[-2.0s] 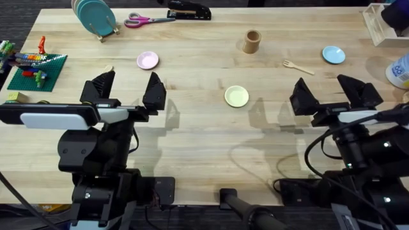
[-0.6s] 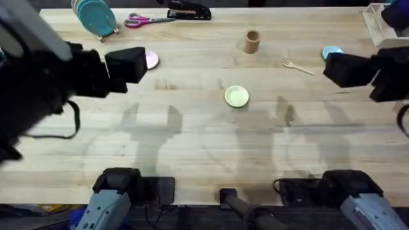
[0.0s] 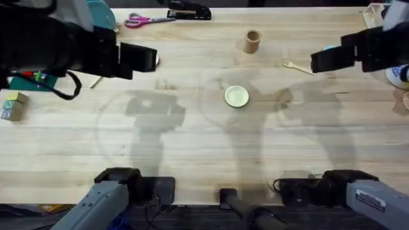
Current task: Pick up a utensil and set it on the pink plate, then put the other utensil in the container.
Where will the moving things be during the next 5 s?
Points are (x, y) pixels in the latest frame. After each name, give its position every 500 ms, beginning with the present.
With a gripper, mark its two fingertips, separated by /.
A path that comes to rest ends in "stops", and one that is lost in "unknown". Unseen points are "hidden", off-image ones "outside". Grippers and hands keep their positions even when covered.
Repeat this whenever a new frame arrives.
wooden spoon: (102, 75) (102, 75) (102, 75) (102, 75) (102, 75) (102, 75) (102, 75) (102, 75) (103, 75) (105, 75) (109, 69)
robot's left gripper: (102, 51)/(145, 58) (105, 58)/(144, 63) (67, 62)/(104, 60) (62, 49)/(96, 54) (74, 49)/(100, 55) (83, 60)/(104, 67) (90, 62)/(110, 70) (93, 65)/(110, 73) (105, 70)/(109, 72) (108, 70)/(108, 70) (109, 65)/(109, 65)

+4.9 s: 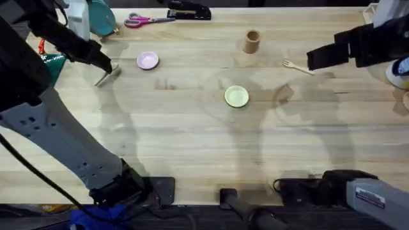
wooden spoon: (107, 74) (114, 51) (132, 43) (139, 55) (141, 59) (142, 61) (144, 62) (147, 66) stops
robot's left gripper: (110, 68)/(110, 68) (115, 45)/(116, 45) (140, 35)/(140, 35) (140, 51)/(140, 51) (143, 55)/(143, 55) (145, 59)/(145, 59) (142, 59)/(149, 58) (133, 61)/(158, 60) (121, 39)/(152, 43) (143, 28)/(171, 41) (174, 32)/(190, 53)

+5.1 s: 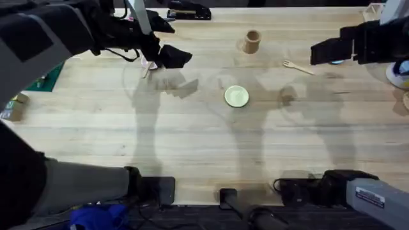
wooden fork: (297, 67) (297, 67) (297, 67) (297, 67) (297, 67) (297, 68) (295, 70) (293, 65) (284, 38) (278, 10) (279, 1)
robot's right gripper: (315, 59)/(354, 56) (321, 56)/(361, 52) (322, 52)/(354, 31) (305, 72)/(322, 52) (290, 77)/(301, 59) (292, 74)/(297, 66) (295, 71)/(295, 71) (295, 70)/(295, 70) (292, 31)/(292, 31) (278, 8)/(278, 8) outside

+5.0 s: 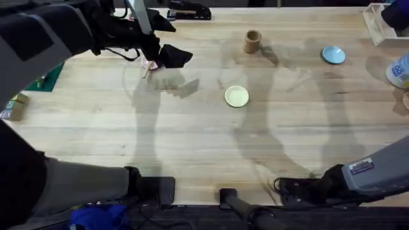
wooden fork: (279, 1) (266, 1) (260, 8) (256, 14) (254, 20) (252, 26) (250, 32) (249, 38) stops
robot's right gripper: outside outside (263, 2)/(263, 2) (258, 14)/(258, 14) (255, 21)/(255, 21) (253, 26)/(253, 26) (253, 32)/(254, 23) (252, 38)/(254, 17) (253, 34)/(256, 17) (266, 21)/(275, 4) (287, 14)/outside

